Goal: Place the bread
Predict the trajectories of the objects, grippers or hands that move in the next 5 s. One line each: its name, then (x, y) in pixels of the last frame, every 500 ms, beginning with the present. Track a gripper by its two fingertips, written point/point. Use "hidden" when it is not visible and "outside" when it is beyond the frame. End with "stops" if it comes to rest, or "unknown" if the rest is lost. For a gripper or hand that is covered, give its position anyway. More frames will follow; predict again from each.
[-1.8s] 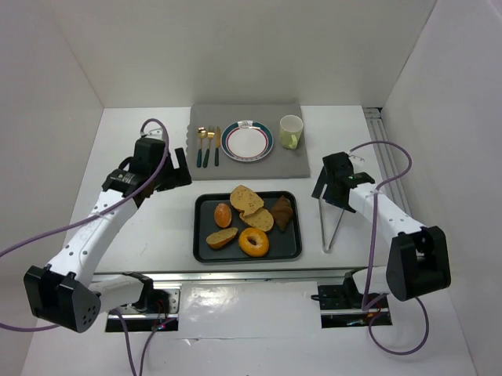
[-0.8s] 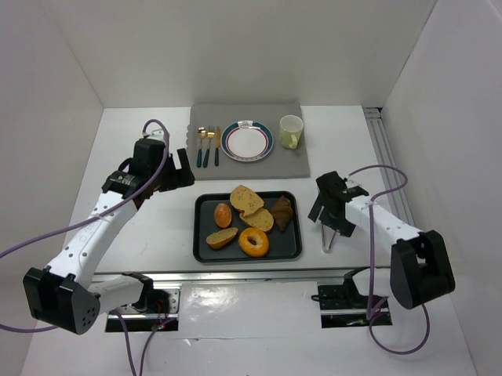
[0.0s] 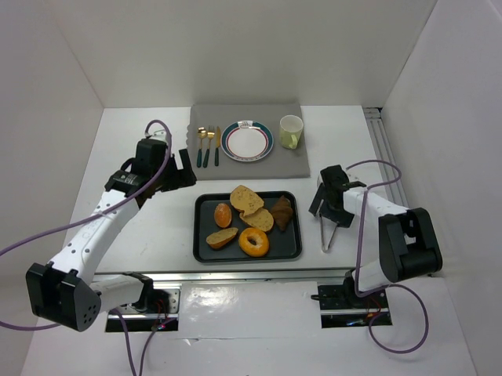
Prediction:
metal tongs: (330, 212) (330, 201) (328, 197) (323, 201) (321, 193) (322, 188) (323, 184) (324, 181) (328, 181) (323, 204) (314, 216)
robot's left gripper: (170, 183)/(195, 178) (170, 170)/(196, 165) stops
robot's right gripper: (317, 214)/(338, 224) (323, 212)/(333, 218) (327, 193)/(334, 196) (317, 205)/(326, 207) (326, 187)/(336, 189) (321, 189)/(331, 190) (318, 185)/(332, 188) (315, 184)/(331, 188) (325, 188)/(333, 191) (314, 210)/(321, 212) (310, 217)/(321, 219)

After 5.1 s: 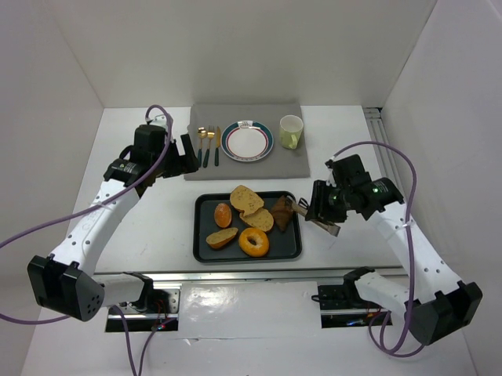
metal tongs: (312, 215) (303, 219) (299, 219) (293, 205) (269, 167) (255, 153) (257, 154) (248, 192) (241, 227) (240, 229) (244, 192)
brown chocolate croissant: (282, 212) (282, 212) (282, 212) (277, 197) (255, 154) (247, 144) stops
small oval bun: (223, 215) (223, 215) (223, 215) (223, 215) (223, 215) (223, 215) (223, 215) (223, 215) (223, 215) (224, 210) (231, 174)
robot's left gripper: (173, 168)/(199, 163) (175, 168)/(200, 163) (175, 170)/(200, 165) (175, 170)/(200, 164) (168, 167)/(193, 160) (166, 172)/(192, 164) (163, 171)/(189, 164) (153, 161)/(180, 154) (154, 168)/(181, 161) (155, 173)/(181, 166) (155, 173)/(181, 166)
robot's right gripper: (306, 218)/(318, 220) (298, 223)/(313, 224) (294, 223)/(310, 223) (293, 210)/(305, 210) (263, 164)/(275, 164) (250, 157)/(264, 156) (253, 147)/(267, 146) (237, 209)/(250, 203) (240, 233)/(255, 230) (236, 239)/(252, 235) (232, 228)/(242, 226)

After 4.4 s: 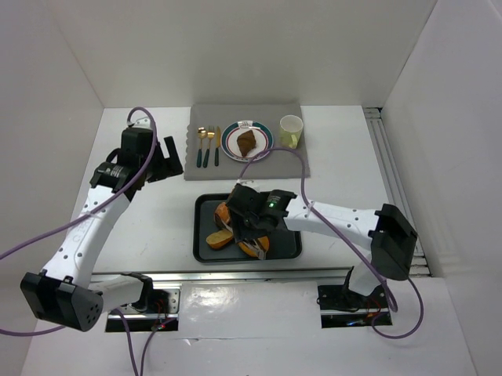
metal tongs: (239, 233) (243, 196) (247, 159) (245, 143) (243, 143) (242, 143) (241, 141) (251, 133) (306, 156) (333, 166) (335, 163)
small oval bun: (224, 214) (230, 178) (237, 142) (237, 127) (234, 128) stops
robot's right gripper: (237, 239)/(253, 235) (233, 231)/(242, 228) (245, 167)/(254, 167) (244, 149)/(252, 148) (239, 145)/(248, 145) (238, 145)/(246, 144) (237, 149)/(250, 148) (240, 128)/(255, 127) (309, 164)/(326, 167) (332, 164)/(346, 170) (331, 146)/(353, 155)

